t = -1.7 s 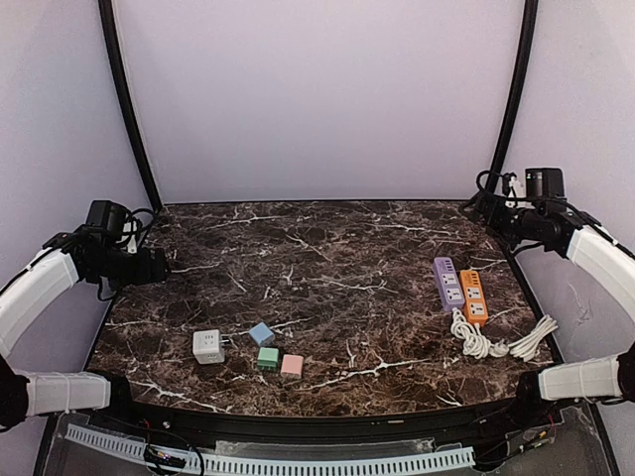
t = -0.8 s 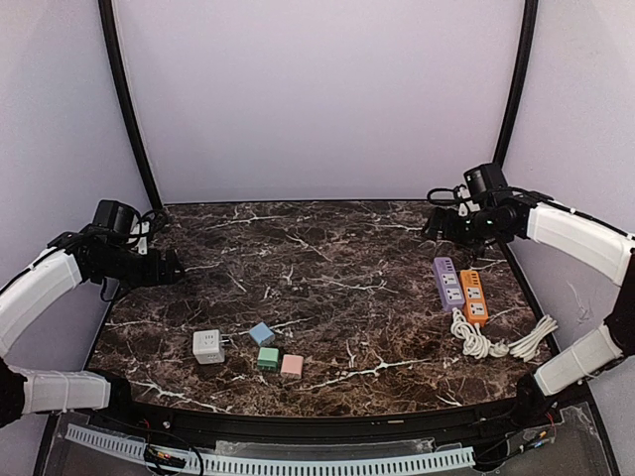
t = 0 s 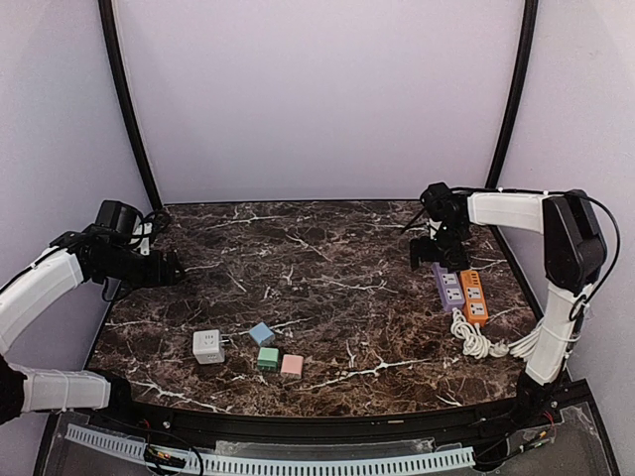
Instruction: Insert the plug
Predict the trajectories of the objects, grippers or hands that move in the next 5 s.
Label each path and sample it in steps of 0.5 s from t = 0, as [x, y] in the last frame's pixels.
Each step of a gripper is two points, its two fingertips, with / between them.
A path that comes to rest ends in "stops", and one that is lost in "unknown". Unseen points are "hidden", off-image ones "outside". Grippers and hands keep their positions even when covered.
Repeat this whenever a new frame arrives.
purple power strip: [449, 284] [449, 284] [447, 284] [444, 285] [429, 284] [395, 285] [350, 285] [319, 281] [306, 284] stops
robot's left gripper: [155, 280]/[185, 275] [158, 282]/[187, 278] [158, 282]/[187, 278] [159, 283]/[187, 279] [159, 283]/[187, 279] [160, 283]/[188, 279] [161, 283]/[189, 280] [162, 282]/[190, 280] [161, 282]/[190, 280] [163, 283]/[191, 281] [157, 301]/[186, 297]
robot's right gripper: [414, 268]/[449, 270] [423, 271]/[457, 273] [428, 282]/[457, 283] [430, 288]/[451, 287] [426, 287]/[444, 284] [382, 292]/[401, 291] [335, 290]/[354, 295] [304, 278]/[320, 288] [297, 276]/[323, 294] [297, 254]/[331, 273] [316, 237]/[354, 243]

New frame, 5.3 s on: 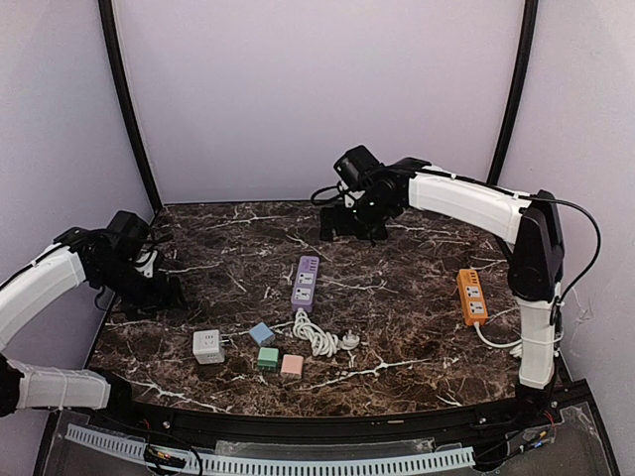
white cube plug adapter: [208, 346] [208, 346] [208, 346] [208, 346] [208, 346] [213, 334] [222, 296] [237, 249] [259, 223] [277, 221] [283, 218]
robot's left gripper: [157, 316]/[187, 308] [164, 333]/[199, 325] [164, 342]/[202, 333] [185, 347]/[223, 341] [194, 349]/[225, 345] [201, 340]/[223, 338] [207, 298]/[230, 300] [218, 249]/[238, 258] [241, 221]/[257, 239] [263, 217]/[278, 235] [269, 211]/[283, 229]
robot's right gripper: [322, 238]/[360, 237] [331, 232]/[370, 230] [334, 232]/[373, 229] [337, 238]/[376, 233] [342, 233]/[380, 229] [344, 231]/[382, 226] [340, 244]/[375, 237] [327, 226]/[357, 224] [310, 204]/[329, 214] [287, 188]/[312, 196] [274, 206]/[306, 205]

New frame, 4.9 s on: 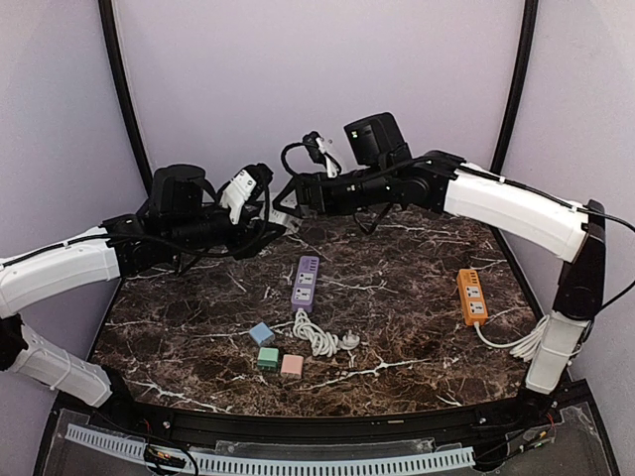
white cube plug adapter: [283, 217] [285, 219] [286, 219] [288, 216] [292, 217] [302, 213] [336, 194] [353, 195] [352, 206] [343, 214] [334, 222]
robot's left gripper: [268, 210]/[283, 228] [271, 213]/[285, 231] [271, 214]/[286, 232] [272, 215]/[286, 233] [268, 209]/[289, 236] [255, 213]/[279, 246] [235, 209]/[265, 232] [237, 208]/[268, 211] [262, 206]/[286, 197] [295, 208]/[314, 193] [316, 214]/[330, 200]
robot's right gripper: [274, 205]/[306, 205] [276, 208]/[307, 206] [276, 218]/[306, 216] [279, 221]/[301, 219] [280, 220]/[300, 218] [295, 215]/[317, 212] [334, 189]/[357, 185] [350, 201]/[371, 192] [346, 217]/[365, 200] [332, 224]/[348, 202] [326, 232]/[340, 208]

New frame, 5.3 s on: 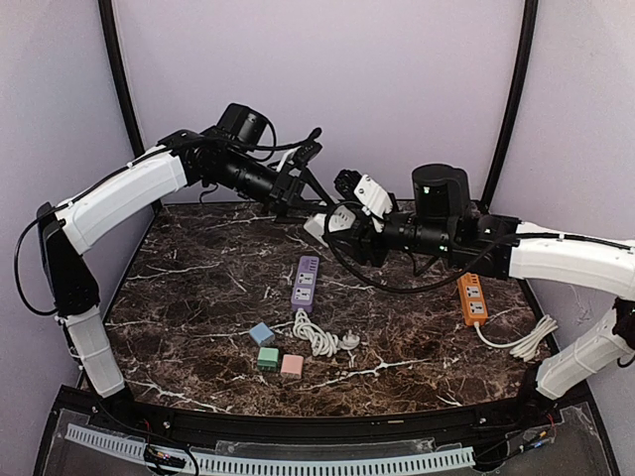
purple power strip: [306, 284] [306, 284] [306, 284] [306, 284] [306, 284] [306, 284] [306, 284] [306, 284] [306, 284] [314, 283] [330, 281]
white cube plug adapter: [328, 226] [328, 228] [324, 229] [319, 228] [307, 226] [272, 223] [243, 231] [230, 236] [230, 239] [227, 248] [224, 251]
robot's left gripper: [320, 221]/[334, 210] [321, 225]/[332, 217] [323, 234]/[334, 224] [321, 234]/[331, 226] [302, 228]/[315, 222] [266, 224]/[284, 223] [232, 236]/[248, 235] [235, 238]/[242, 233] [228, 242]/[239, 238] [225, 250]/[237, 247] [223, 255]/[235, 251]
robot's right gripper: [324, 236]/[338, 213] [323, 239]/[337, 215] [318, 243]/[330, 217] [316, 243]/[329, 217] [315, 234]/[349, 202] [301, 231]/[342, 220] [304, 263]/[342, 261] [293, 280]/[329, 284] [291, 289]/[323, 294] [291, 295]/[317, 294] [325, 294]/[342, 288]

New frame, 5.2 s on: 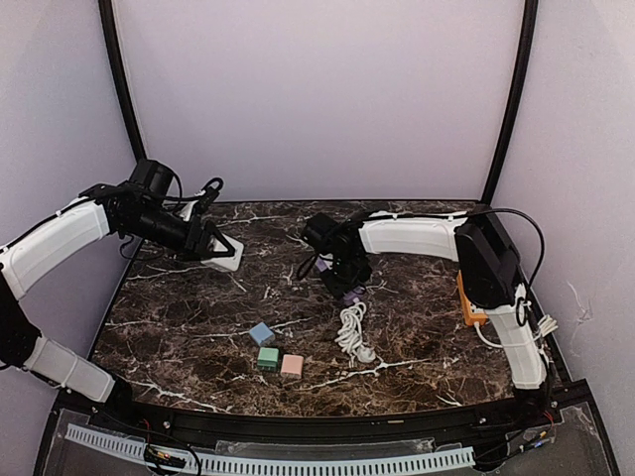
purple power strip: [338, 280] [309, 275] [256, 321] [250, 336] stops
white cube plug adapter: [223, 253] [210, 258] [199, 263] [198, 266] [199, 268] [199, 271] [199, 258] [214, 263] [225, 272] [225, 297] [232, 304]
blue charger: [262, 334] [262, 334] [255, 342] [247, 361] stops
green charger: [268, 359] [268, 359] [269, 361] [270, 372] stops
robot's left gripper: [220, 255]/[232, 252] [205, 259]/[221, 257] [192, 263]/[210, 263] [193, 266]/[210, 265] [194, 268]/[211, 267] [192, 271]/[210, 270] [193, 260]/[212, 258] [209, 264]/[228, 262] [220, 273]/[239, 274] [217, 297]/[239, 298] [225, 306]/[248, 304]
robot's right gripper: [339, 292]/[354, 282] [314, 289]/[324, 275] [271, 337]/[276, 319] [268, 353]/[271, 334] [266, 344]/[275, 315] [269, 330]/[286, 293] [303, 265]/[333, 236] [335, 259]/[367, 235] [351, 277]/[385, 259] [356, 289]/[392, 274] [362, 295]/[398, 279]

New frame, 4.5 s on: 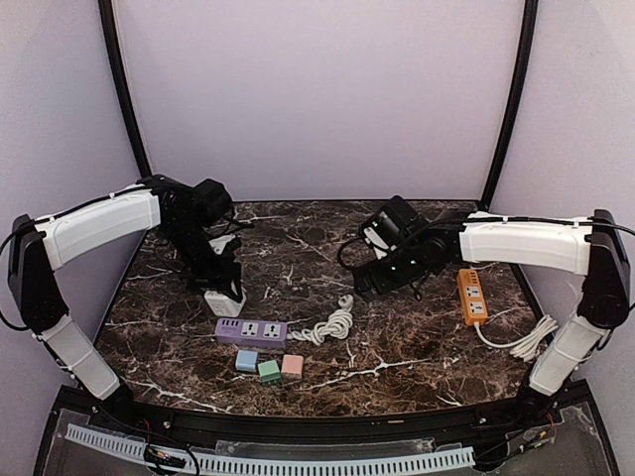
white cube plug adapter: [225, 298] [232, 304] [235, 311] [238, 316] [238, 319] [241, 320] [243, 320] [244, 321] stops
robot's left gripper: [218, 299]/[240, 300] [225, 306]/[248, 304] [228, 312]/[252, 310] [231, 318]/[255, 316] [231, 321]/[255, 320] [235, 322]/[259, 321] [234, 322]/[259, 321] [235, 323]/[259, 323] stops
robot's right gripper: [357, 289]/[393, 274] [362, 295]/[398, 279] [365, 295]/[401, 279] [366, 296]/[402, 280] [366, 296]/[402, 280] [366, 296]/[402, 280] [366, 296]/[402, 280] [366, 296]/[402, 281] [367, 299]/[403, 284] [367, 301]/[403, 286] [366, 304]/[402, 289]

